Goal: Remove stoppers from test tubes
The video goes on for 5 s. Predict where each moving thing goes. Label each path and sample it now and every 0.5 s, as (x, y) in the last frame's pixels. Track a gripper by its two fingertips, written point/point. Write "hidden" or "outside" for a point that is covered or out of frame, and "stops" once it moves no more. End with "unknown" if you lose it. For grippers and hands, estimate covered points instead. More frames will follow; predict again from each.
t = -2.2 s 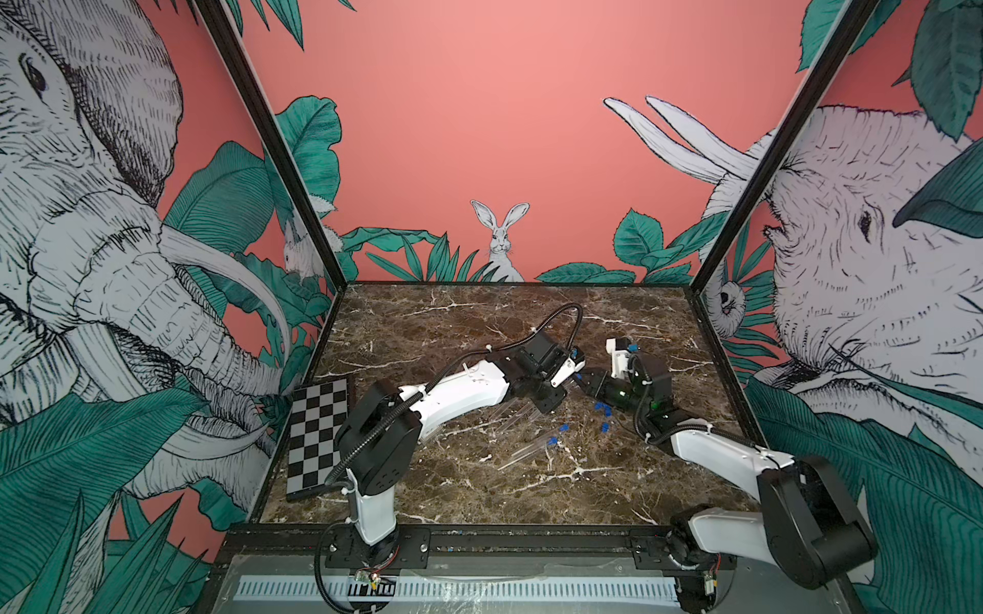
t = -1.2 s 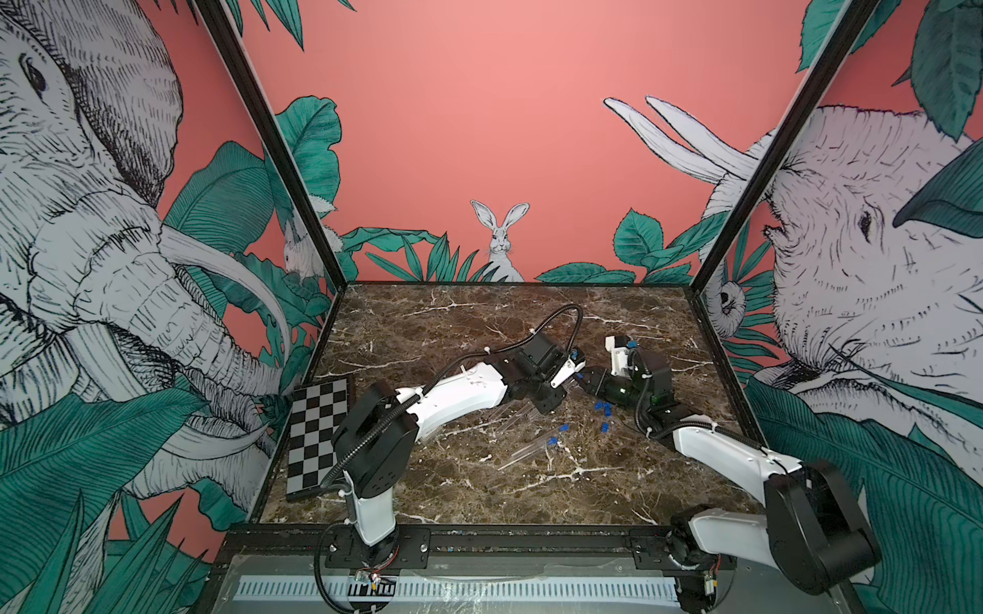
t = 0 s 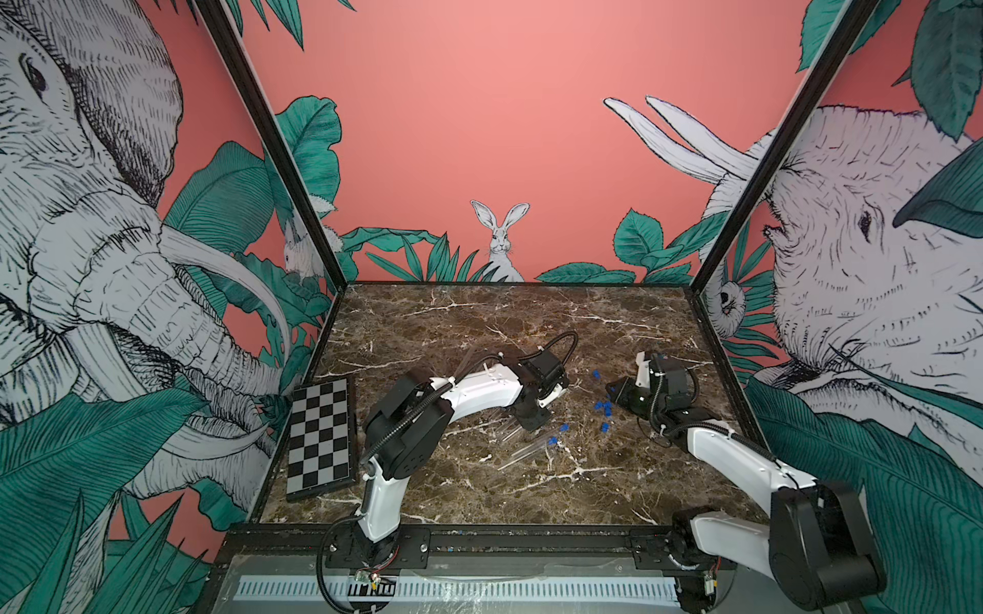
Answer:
blue stopper: (564, 428) (564, 428) (564, 428) (564, 428) (564, 428) (562, 427) (560, 426) (559, 425) (559, 409) (559, 394) (560, 390)
clear test tube: (536, 444) (536, 444) (536, 444) (536, 444) (536, 444) (535, 443) (534, 442) (533, 442) (534, 427) (534, 415) (536, 412)
left gripper: (539, 422)/(533, 418) (538, 424)/(532, 419) (538, 425)/(531, 419) (543, 425)/(534, 418) (553, 430)/(544, 422) (552, 435)/(544, 427) (551, 439)/(544, 432) (550, 439)/(545, 434) (549, 421)/(544, 415) (548, 406)/(544, 400) (550, 402)/(545, 396)
right gripper: (608, 385)/(607, 391) (613, 393)/(611, 402) (615, 399)/(612, 410) (615, 400)/(612, 411) (616, 398)/(613, 410) (615, 398)/(612, 410) (614, 398)/(611, 410) (613, 395)/(610, 407) (604, 390)/(601, 402) (581, 385)/(578, 397) (567, 383)/(566, 395)

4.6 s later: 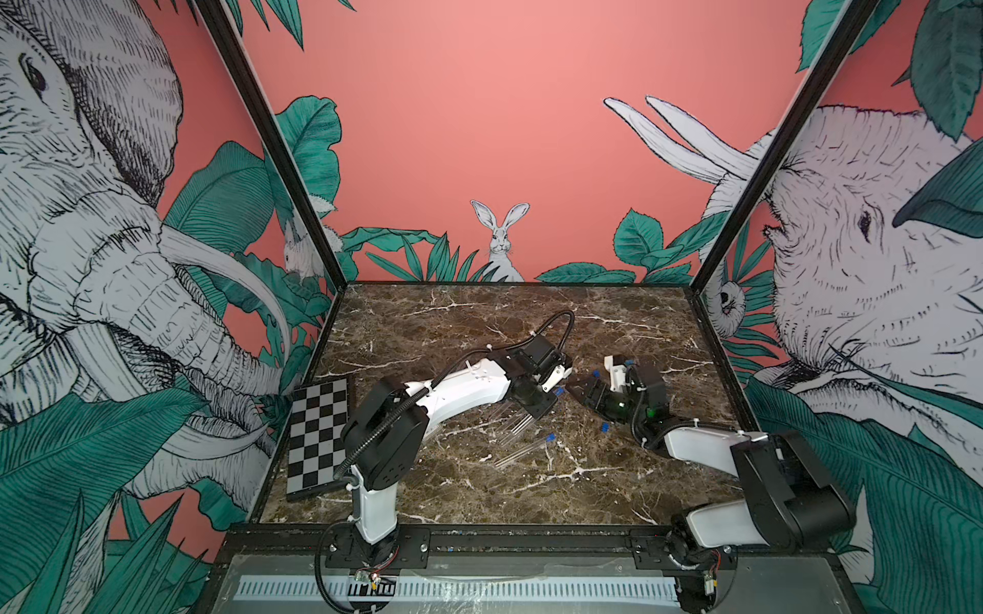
blue stopper: (559, 391) (561, 390) (561, 390) (561, 390) (561, 389) (563, 388) (564, 387) (566, 386) (569, 384) (571, 383) (578, 374)
right gripper: (576, 384)/(573, 396) (565, 382)/(564, 394) (561, 384)/(559, 392) (561, 384)/(559, 391) (561, 385)/(560, 391) (563, 384)/(561, 390) (564, 383)/(563, 389) (566, 382)/(564, 388) (568, 381)/(566, 387) (569, 379)/(568, 386) (575, 370)/(574, 376)

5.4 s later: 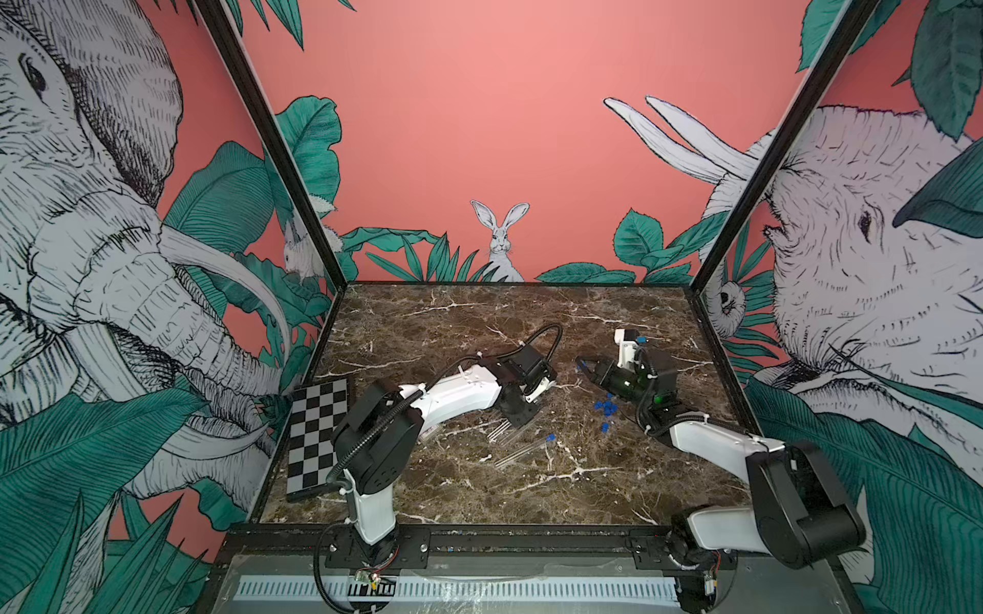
blue stopper: (584, 365) (596, 376) (604, 396) (608, 402) stops
left gripper: (531, 413)/(527, 407) (531, 414)/(527, 408) (541, 425)/(536, 419) (541, 430)/(536, 424) (541, 433)/(536, 427) (542, 433)/(535, 427) (543, 426)/(534, 418) (540, 420)/(531, 412) (540, 428)/(531, 420) (541, 439)/(532, 431) (542, 450)/(533, 442)
right gripper: (581, 361)/(579, 367) (593, 370)/(591, 376) (601, 390)/(599, 396) (607, 398)/(606, 404) (614, 404)/(611, 413) (618, 409)/(615, 419) (618, 411)/(615, 422) (616, 411)/(613, 422) (615, 409)/(612, 420) stops

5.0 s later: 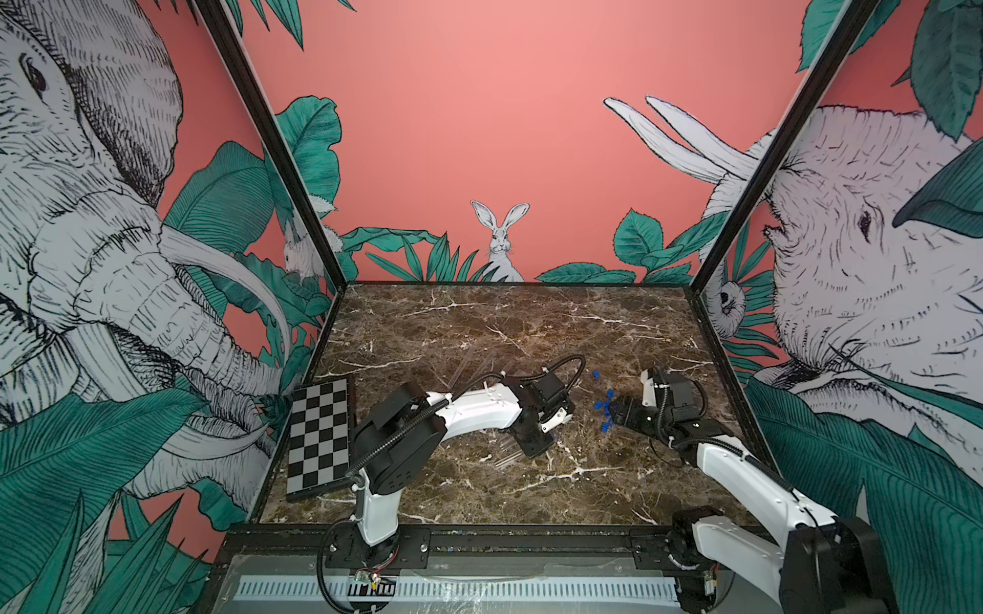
blue stopper: hidden (553, 439) (553, 439) (548, 405) (551, 391) (558, 387) stops
clear test tube: (522, 453) (525, 454) (525, 454) (522, 427) (527, 416) (533, 411) stops
left gripper: (542, 450)/(533, 442) (539, 453)/(533, 446) (538, 453)/(533, 447) (534, 421)/(530, 414) (538, 408)/(533, 402) (544, 402)/(539, 396) stops
right gripper: (613, 402)/(611, 414) (613, 402)/(611, 414) (613, 400)/(611, 413) (608, 398)/(607, 411) (591, 388)/(590, 402) (579, 384)/(578, 396) (567, 383)/(565, 394) stops

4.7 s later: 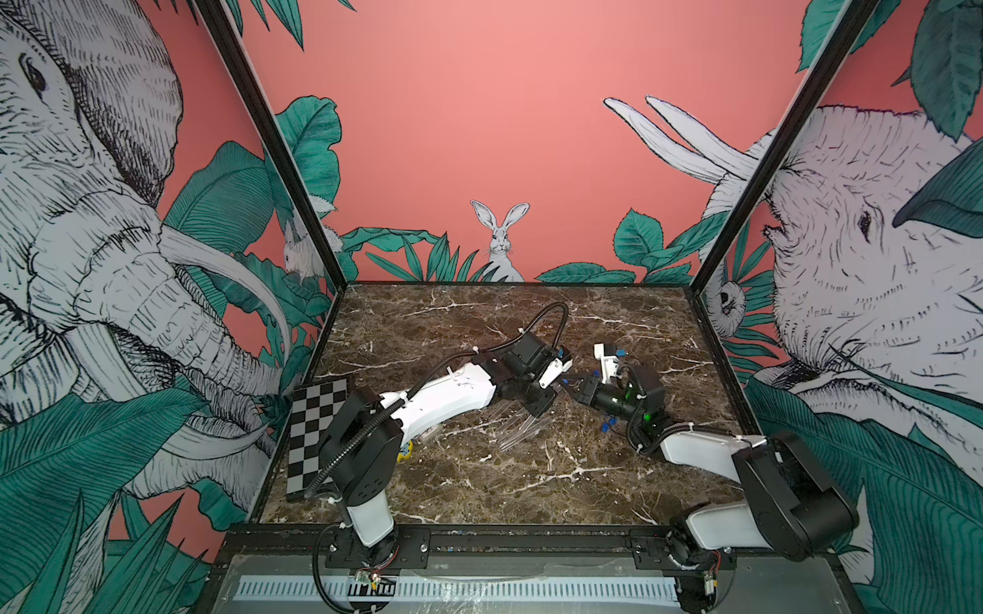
blue stopper: (562, 385) (565, 385) (567, 388) (572, 384) (581, 379) (599, 386) (619, 411) (620, 423) (613, 435) (617, 442) (619, 456)
clear test tube: (534, 410) (536, 410) (537, 412) (529, 419) (519, 426) (514, 434) (526, 445) stops
left gripper: (545, 402)/(541, 396) (547, 404)/(542, 398) (548, 408)/(543, 401) (541, 414)/(537, 408) (533, 420)/(528, 414) (528, 428)/(524, 422) (541, 440)/(536, 434) (543, 439)/(539, 433) (544, 439)/(539, 433) (546, 439)/(538, 431) (537, 423)/(529, 414)
right gripper: (562, 382)/(561, 388) (564, 382)/(562, 388) (565, 385)/(563, 391) (570, 380)/(568, 386) (578, 375)/(576, 381) (597, 382)/(595, 388) (618, 406)/(617, 412) (621, 418)/(620, 424) (622, 419)/(620, 430) (622, 418)/(620, 429) (623, 408)/(622, 421)

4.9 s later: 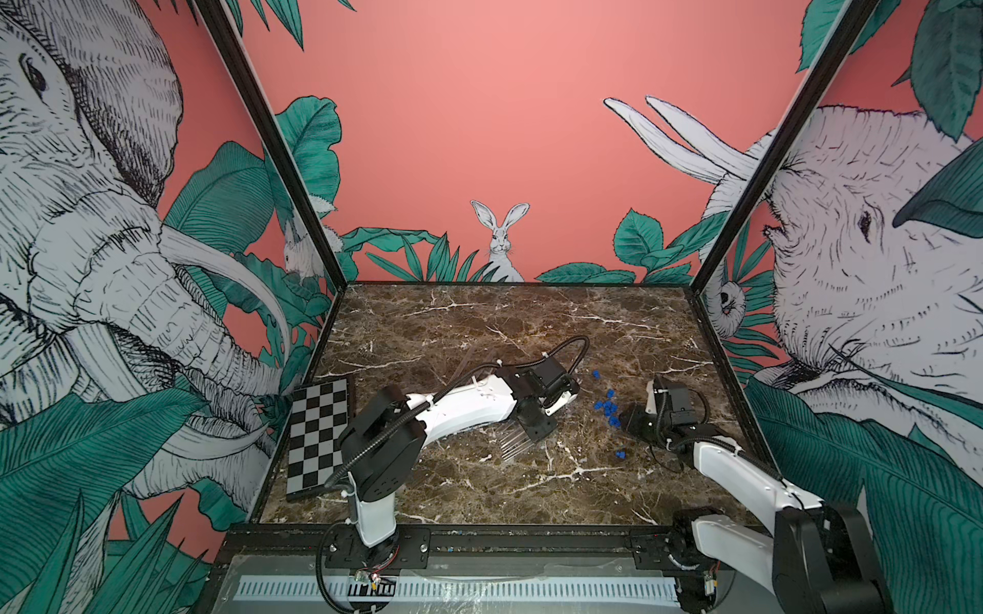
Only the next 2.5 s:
blue stopper: (620, 454) (613, 464) (605, 469) stops
left gripper: (548, 433)/(539, 425) (491, 384)/(486, 370) (456, 366)/(454, 351) (436, 369)/(435, 356) (427, 376)/(425, 364) (424, 387)/(422, 375)
right gripper: (622, 414)/(620, 427) (629, 383)/(627, 396) stops

